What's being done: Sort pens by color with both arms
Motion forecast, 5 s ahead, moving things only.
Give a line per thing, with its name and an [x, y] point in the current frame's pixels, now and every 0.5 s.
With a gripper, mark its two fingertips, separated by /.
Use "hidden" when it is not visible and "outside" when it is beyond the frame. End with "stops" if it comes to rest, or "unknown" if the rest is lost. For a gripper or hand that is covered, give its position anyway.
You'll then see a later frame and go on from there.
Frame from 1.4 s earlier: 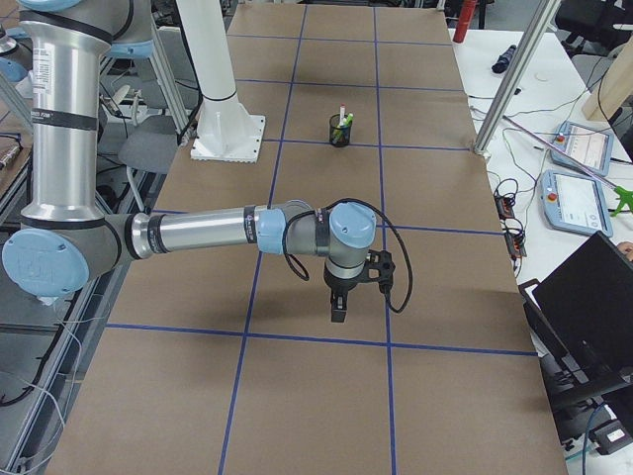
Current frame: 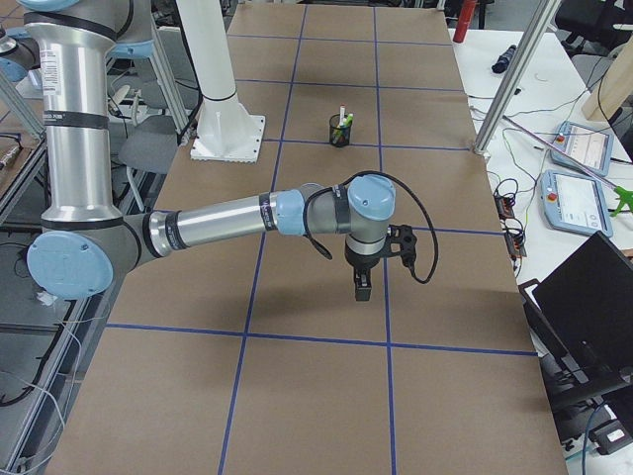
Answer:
robot's right gripper: [373, 245]/[379, 277] [394, 228]/[405, 258] [397, 201]/[413, 227] [394, 162]/[409, 186] [378, 141]/[388, 164] [362, 127]/[370, 148] [346, 112]/[352, 129] [342, 112]/[346, 125] [347, 114]/[350, 123] [350, 120]/[353, 129] [343, 120]/[346, 129]

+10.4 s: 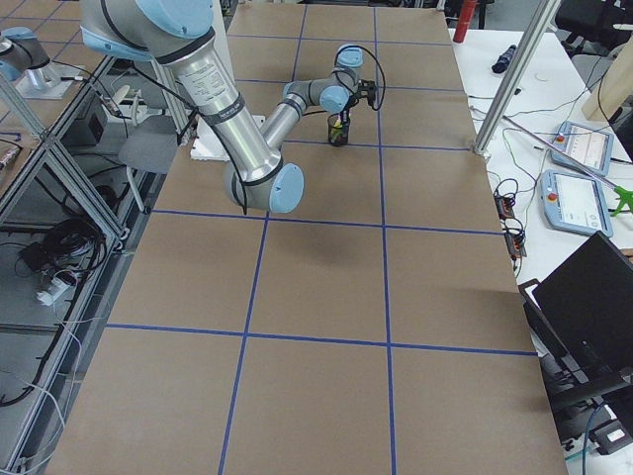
blue pen: [340, 129] [342, 122] [349, 114] [359, 105] [375, 105] [405, 123] [416, 139] [416, 153] [416, 167] [412, 177] [405, 183]
robot's right gripper: [343, 119]/[343, 123] [344, 116]/[344, 120] [342, 100]/[342, 104] [347, 83]/[347, 87] [367, 94]/[367, 98] [395, 110]/[395, 114] [417, 130]/[417, 133] [421, 153]/[421, 156] [411, 162]/[411, 165] [406, 163]/[405, 170] [406, 151]/[403, 167]

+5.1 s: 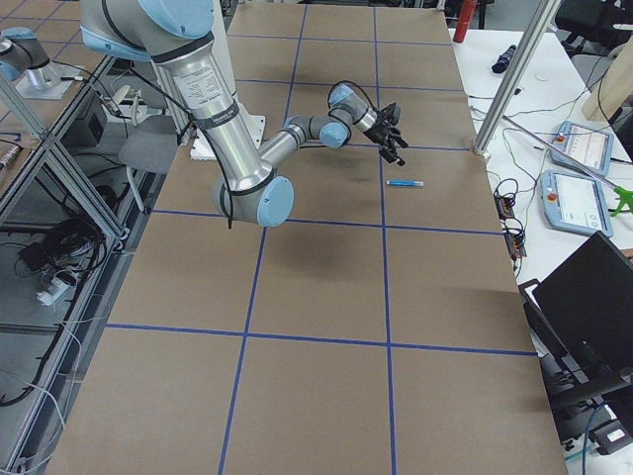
robot's left gripper: outside outside outside outside/[377, 5] [383, 33]/[372, 40] [385, 50]/[372, 61] [385, 64]/[371, 78] [370, 76]/[354, 92] [360, 84]/[344, 98] [350, 91]/[334, 104] [349, 93]/[333, 105]
robot's right gripper: [406, 149]/[403, 165] [404, 137]/[402, 153] [400, 127]/[400, 145] [402, 128]/[404, 146] [404, 145]/[406, 166] [399, 154]/[400, 175] [398, 156]/[399, 177] [398, 159]/[399, 179] [397, 162]/[398, 182] [396, 165]/[397, 186] [396, 167]/[397, 188]

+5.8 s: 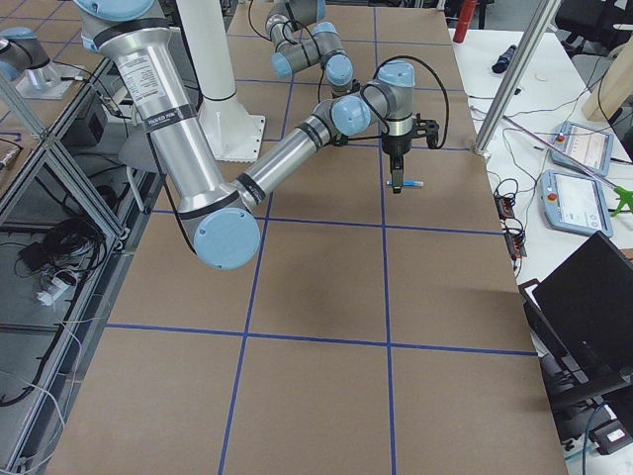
robot's left gripper: [351, 96]/[336, 107] [350, 100]/[337, 111] [349, 101]/[338, 110] [349, 101]/[338, 109] [347, 102]/[339, 108] [343, 100]/[339, 103] [340, 92]/[337, 95] [339, 76]/[336, 79] [358, 67]/[354, 70] [367, 83]/[364, 87] [376, 108]/[375, 112]
robot's right gripper: [395, 171]/[397, 192] [396, 173]/[397, 194] [396, 174]/[397, 194] [396, 173]/[397, 194] [396, 174]/[397, 194] [397, 174]/[398, 194] [397, 173]/[398, 194] [397, 173]/[398, 194] [401, 175]/[402, 197] [402, 182]/[405, 204] [400, 189]/[404, 212]

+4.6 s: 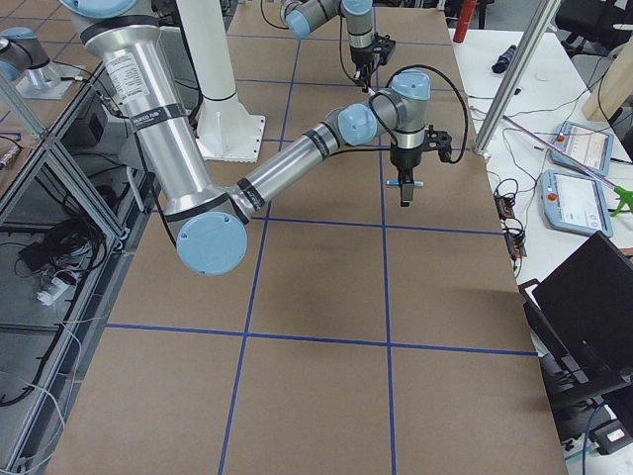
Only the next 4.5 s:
white marker with red cap: [372, 101] hidden hidden hidden hidden [399, 167] stops
robot's left gripper: [369, 90]/[367, 94] [379, 115]/[379, 118] [394, 131]/[395, 134] [397, 142]/[397, 145] [390, 148]/[391, 152] [388, 145]/[390, 156] [387, 135]/[387, 152] [379, 119]/[377, 137] [385, 96]/[379, 112] [387, 72]/[377, 87]
robot's right gripper: [401, 183]/[404, 206] [400, 190]/[404, 213] [400, 190]/[404, 214] [400, 191]/[404, 215] [400, 193]/[404, 217] [400, 193]/[404, 217] [401, 191]/[405, 215] [401, 182]/[406, 205] [404, 159]/[412, 182] [395, 141]/[402, 163]

